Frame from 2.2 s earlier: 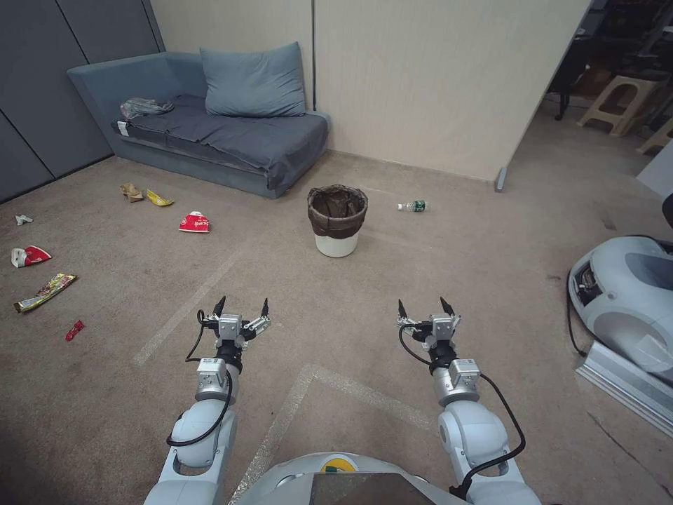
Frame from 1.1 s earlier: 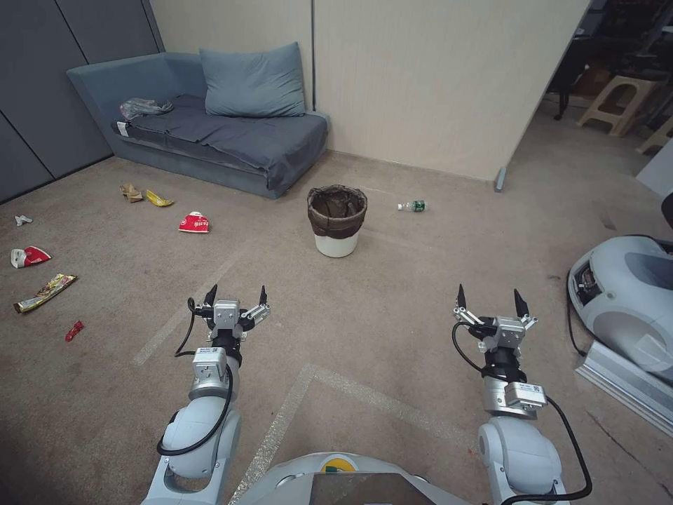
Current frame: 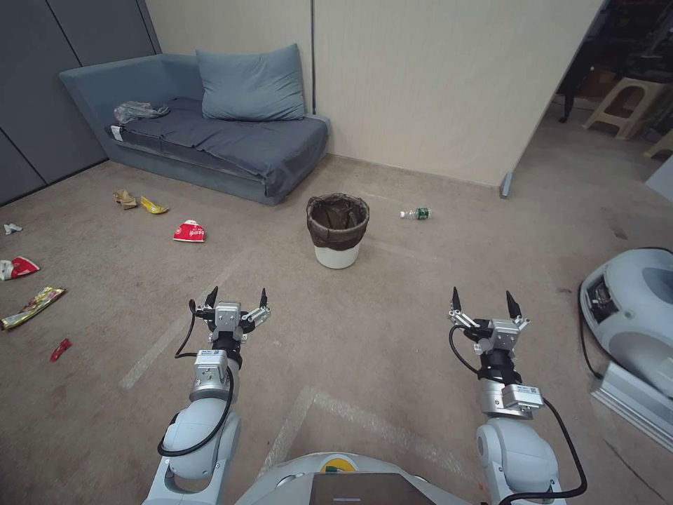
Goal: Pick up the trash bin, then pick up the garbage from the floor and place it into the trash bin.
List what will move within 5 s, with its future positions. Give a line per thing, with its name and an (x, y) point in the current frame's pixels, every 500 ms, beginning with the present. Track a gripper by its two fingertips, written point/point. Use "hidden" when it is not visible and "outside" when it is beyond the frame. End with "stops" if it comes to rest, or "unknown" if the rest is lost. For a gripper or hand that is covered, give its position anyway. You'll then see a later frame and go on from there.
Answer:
white trash bin with black liner: (338, 229) (340, 260) (344, 295) (347, 329) (350, 354) stops
clear plastic bottle with green label: (416, 214) (427, 236) (437, 261) (448, 284) (455, 300) stops
flattened red paper cup: (189, 233) (175, 259) (159, 289) (143, 317) (133, 336) stops
robot's left gripper: (220, 287)/(266, 288) (225, 288)/(270, 290) (227, 289)/(272, 291) (227, 289)/(272, 291) (227, 289)/(272, 291) (227, 289)/(272, 291) (227, 289)/(272, 291) (227, 289)/(272, 291) (268, 295)/(308, 298) (289, 301)/(326, 305) (311, 332)/(344, 332)

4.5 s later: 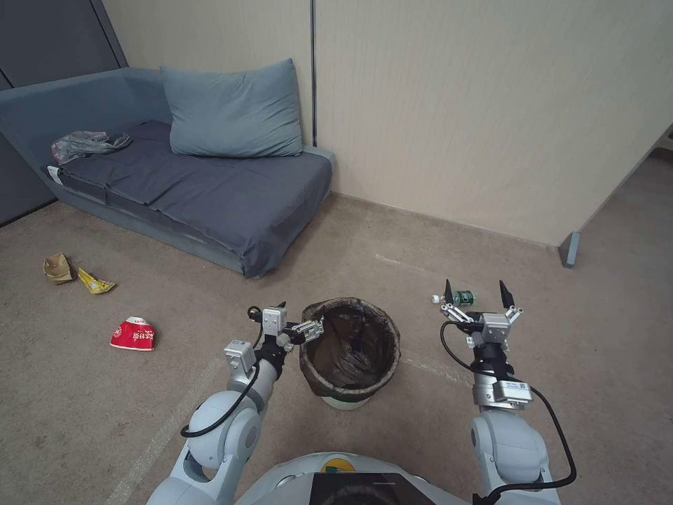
white trash bin with black liner: (349, 352) (351, 352) (352, 352) (352, 352) (351, 352) (352, 353) (354, 356) (353, 359) (345, 345) (339, 330) (340, 331)
robot's left gripper: (289, 301)/(326, 305) (311, 332)/(344, 332) (310, 337)/(344, 337) (305, 337)/(339, 337) (296, 324)/(332, 324) (297, 336)/(321, 335) (318, 347)/(323, 347) (319, 348)/(320, 348) (311, 336)/(312, 336) (296, 307)/(297, 307) (297, 306)/(298, 306)
robot's right gripper: (502, 282)/(450, 281) (500, 284)/(449, 283) (499, 285)/(448, 283) (498, 287)/(447, 285) (492, 288)/(442, 289) (490, 290)/(440, 291) (487, 289)/(437, 292) (490, 289)/(440, 291) (498, 286)/(447, 285) (513, 287)/(459, 283) (513, 287)/(460, 283)

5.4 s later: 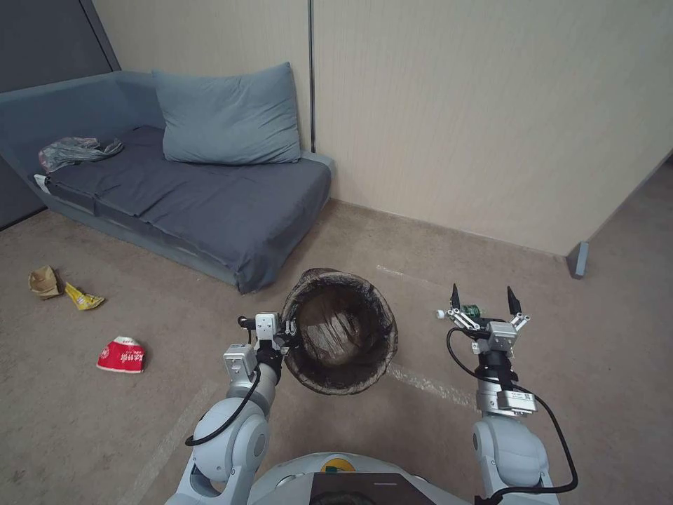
white trash bin with black liner: (340, 331) (339, 332) (340, 334) (342, 336) (342, 337) (341, 339) (342, 341) stops
clear plastic bottle with green label: (461, 314) (472, 343) (473, 344) (473, 344) (473, 344) (473, 344) (473, 344) (473, 344) (473, 344) stops
flattened red paper cup: (122, 356) (100, 394) stops
robot's right gripper: (509, 289)/(457, 285) (510, 286)/(457, 283) (514, 288)/(464, 279) (495, 325)/(457, 307) (478, 353)/(445, 331) (477, 352)/(447, 330) (476, 346)/(448, 323) (486, 345)/(458, 321) (496, 348)/(467, 325) (498, 358)/(471, 335) (486, 356)/(474, 346)

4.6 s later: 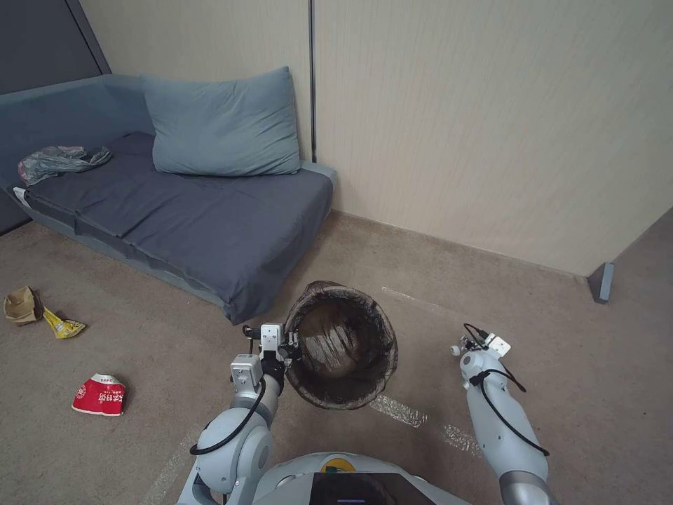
white trash bin with black liner: (341, 345) (341, 346) (343, 347) (347, 351) (350, 355) (350, 355) (349, 354) (348, 353) (342, 348) (338, 346) (340, 351)
clear plastic bottle with green label: (475, 346) (479, 343) (481, 319) (449, 245) (340, 293) (338, 319) (336, 344) (333, 363) (327, 357) (322, 353) (325, 359)
flattened red paper cup: (100, 396) (100, 396) (100, 396) (100, 396) (100, 396) (100, 396) (100, 396) (100, 396) (100, 396) (103, 393) (118, 381)
robot's left gripper: (298, 319)/(300, 319) (297, 319)/(299, 319) (299, 319)/(301, 319) (304, 323)/(305, 323) (311, 326)/(313, 326) (312, 323)/(314, 324) (310, 323)/(311, 323) (307, 326)/(308, 326) (298, 322)/(299, 322) (295, 320)/(296, 320) (296, 326)/(297, 325)
robot's right gripper: (495, 358)/(471, 338) (485, 355)/(474, 346) (493, 342)/(482, 334) (467, 231)/(451, 233) (338, 295)/(329, 308) (328, 333)/(319, 346) (342, 321)/(324, 350) (360, 291)/(332, 326) (482, 264)/(433, 263) (481, 284)/(435, 283) (479, 281)/(433, 280)

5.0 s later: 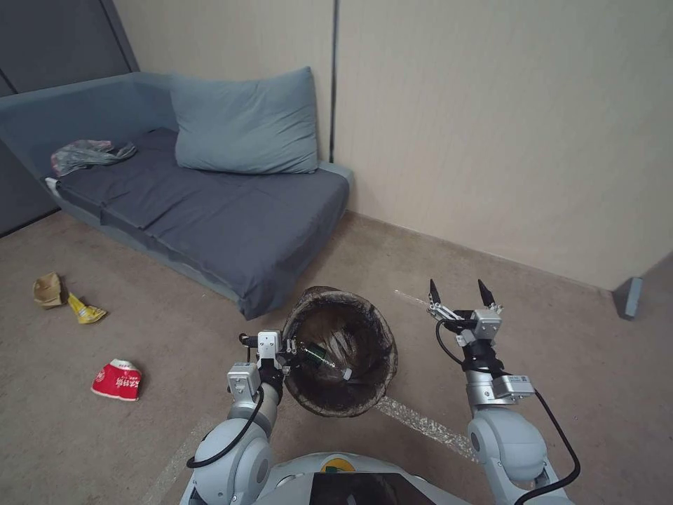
white trash bin with black liner: (340, 351) (337, 350) (335, 348) (334, 348) (334, 347) (334, 344) (333, 340) stops
clear plastic bottle with green label: (325, 359) (321, 358) (319, 357) (319, 357) (319, 356) (318, 352) (318, 348) stops
flattened red paper cup: (118, 381) (169, 346) (222, 316) (277, 298) (327, 290) (362, 297) (397, 303) (418, 309) (426, 333) (431, 351) (432, 353)
robot's left gripper: (296, 326)/(297, 325) (294, 325)/(295, 325) (291, 323)/(292, 323) (291, 322)/(292, 322) (290, 321)/(291, 321) (290, 321)/(291, 321) (290, 318)/(291, 318) stops
robot's right gripper: (479, 281)/(433, 280) (480, 285)/(433, 285) (477, 281)/(431, 281) (477, 279)/(431, 279) (476, 279)/(431, 279) (477, 279)/(431, 280) (477, 279)/(431, 280) (476, 280)/(430, 281) (477, 279)/(431, 281) (478, 276)/(431, 279) (458, 309)/(421, 311)

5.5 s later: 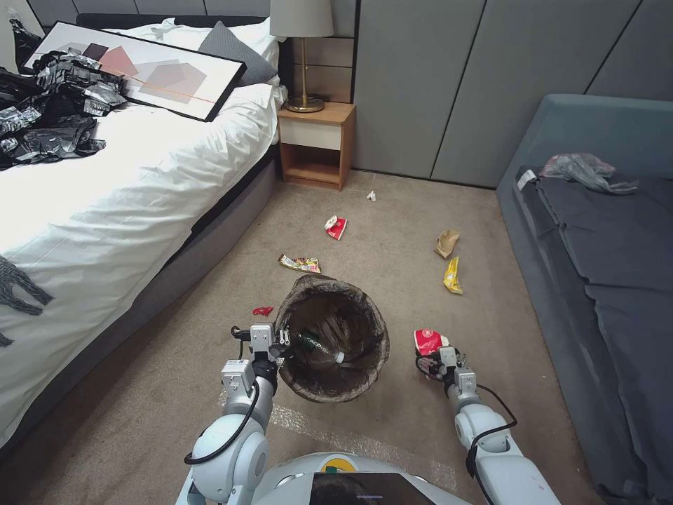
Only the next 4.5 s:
flattened red paper cup: (432, 353) (436, 350) (444, 348) (445, 347) (444, 345) (444, 342) (398, 261) (364, 268) (332, 297) (339, 316)
robot's right gripper: (449, 338)/(415, 340) (449, 347)/(417, 349) (453, 342)/(422, 343) (450, 349)/(432, 349) (443, 344)/(442, 344) (446, 342)/(446, 342) (445, 312)/(444, 312) (355, 255)/(354, 255) (334, 291)/(334, 291) (340, 292)/(332, 299)

